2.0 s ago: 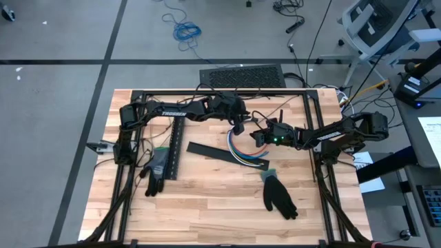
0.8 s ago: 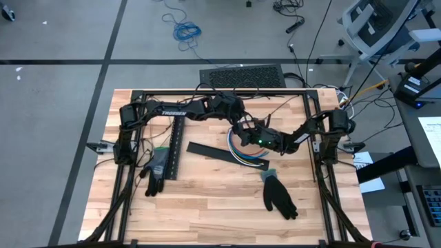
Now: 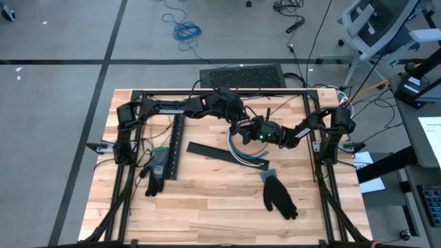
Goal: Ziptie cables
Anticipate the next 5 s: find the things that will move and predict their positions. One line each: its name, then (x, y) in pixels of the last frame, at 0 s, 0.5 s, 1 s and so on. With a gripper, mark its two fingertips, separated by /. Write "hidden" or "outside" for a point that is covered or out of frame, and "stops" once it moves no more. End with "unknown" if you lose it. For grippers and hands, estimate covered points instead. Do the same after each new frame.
robot's left gripper: (249, 119)/(249, 119) (251, 119)/(251, 119) (251, 119)/(251, 119) (257, 113)/(257, 113) (252, 111)/(252, 111) (243, 106)/(244, 110) (241, 110)/(244, 116) (244, 114)/(246, 119) (243, 116)/(243, 116) (247, 115)/(247, 115) (247, 115)/(247, 115)

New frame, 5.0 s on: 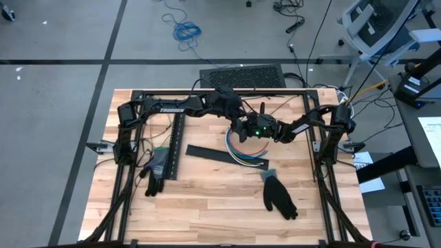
robot's left gripper: (247, 115)/(247, 115) (249, 113)/(249, 113) (254, 98)/(254, 98) (240, 100)/(240, 101) (237, 113)/(239, 119) (237, 118)/(239, 124) (240, 123)/(241, 125) (239, 121)/(239, 122) (240, 120)/(241, 121) (242, 116)/(242, 116) (240, 102)/(240, 102)

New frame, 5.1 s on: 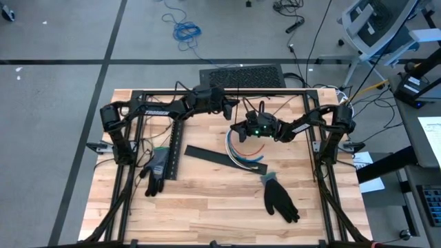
multicolored wire bundle: (240, 146) (238, 146) (236, 148) (236, 158) (236, 158) (236, 158) (236, 158) (238, 150) (240, 144) stops
black zip tie: (237, 107) (231, 105) (232, 105) (230, 121) (229, 121) (230, 120) (231, 120) (233, 112) (233, 106) stops
black work glove: (278, 198) (278, 198) (279, 200) (283, 208) stops
robot's left gripper: (239, 98)/(239, 98) (229, 93)/(229, 93) (232, 95)/(232, 95) (233, 105)/(235, 109) (210, 113)/(212, 119) (209, 135)/(212, 140) (214, 132)/(218, 136) (222, 137)/(226, 140) (230, 135)/(234, 140) (227, 133)/(232, 138) (239, 141)/(243, 143)
robot's right gripper: (231, 129)/(231, 129) (232, 131)/(232, 131) (230, 131)/(230, 131) (230, 138)/(232, 136) (250, 128)/(253, 123) (258, 144)/(261, 137) (258, 149)/(260, 142) (259, 133)/(260, 132) (258, 129)/(258, 128) stops

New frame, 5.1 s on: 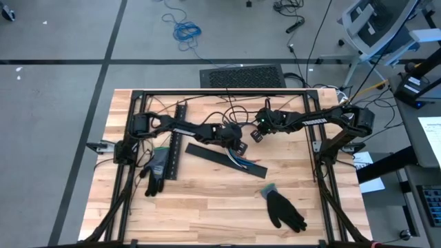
multicolored wire bundle: (238, 144) (232, 142) (229, 135) stops
black zip tie: (232, 105) (233, 106) (239, 107) (244, 108) (247, 109) stops
flat black duct cover: (226, 161) (219, 159) (205, 145) (199, 135) stops
robot's left gripper: (238, 142)/(240, 144) (226, 145)/(226, 145) (216, 134)/(216, 134) (210, 126)/(210, 126) (210, 130)/(210, 130) (211, 128)/(211, 129) (214, 127)/(215, 131) (191, 111)/(198, 118) (177, 133)/(187, 136) stops
robot's right gripper: (258, 127)/(259, 126) (264, 125)/(264, 125) (267, 132)/(267, 131) (268, 140)/(269, 139) (268, 140)/(269, 139) (267, 140)/(269, 138) (265, 142)/(270, 134) (266, 113)/(275, 106) (265, 107)/(274, 100) stops

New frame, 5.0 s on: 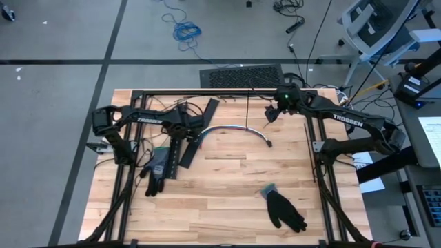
slotted black cable duct: (176, 141) (178, 141) (190, 143) (203, 144) (215, 147) (226, 152) (237, 157) (235, 161) (229, 159) (234, 158) (234, 160)
robot's left gripper: (178, 134)/(187, 137) (179, 138)/(184, 139) (187, 130)/(187, 130) (201, 134)/(201, 134) (222, 163)/(222, 163) (229, 178)/(229, 178) (232, 169)/(232, 169) (236, 168)/(236, 168) (228, 169)/(228, 169) (240, 166)/(240, 166) (228, 168)/(228, 168)
robot's right gripper: (266, 107)/(275, 100) (266, 108)/(275, 101) (266, 108)/(275, 101) (271, 108)/(280, 102) (280, 105)/(290, 100) (283, 105)/(294, 99) stops

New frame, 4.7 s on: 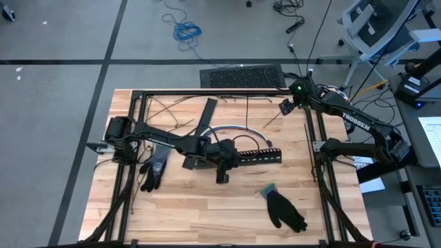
slotted black cable duct: (238, 158) (231, 161) (225, 163) (223, 167) stops
robot's left gripper: (236, 167)/(236, 167) (224, 169)/(224, 169) (225, 168)/(225, 169) (226, 166)/(225, 173) (231, 120)/(233, 129) (210, 118)/(213, 125) (211, 118)/(213, 126) (217, 117)/(218, 124) stops
robot's right gripper: (284, 102)/(294, 96) (284, 102)/(294, 96) (284, 102)/(294, 96) (284, 102)/(294, 96) (280, 118)/(288, 110) (269, 133)/(275, 123) (264, 142)/(273, 135) (264, 142)/(272, 137) (264, 141)/(268, 137) (265, 144)/(269, 140) (267, 143)/(269, 142)

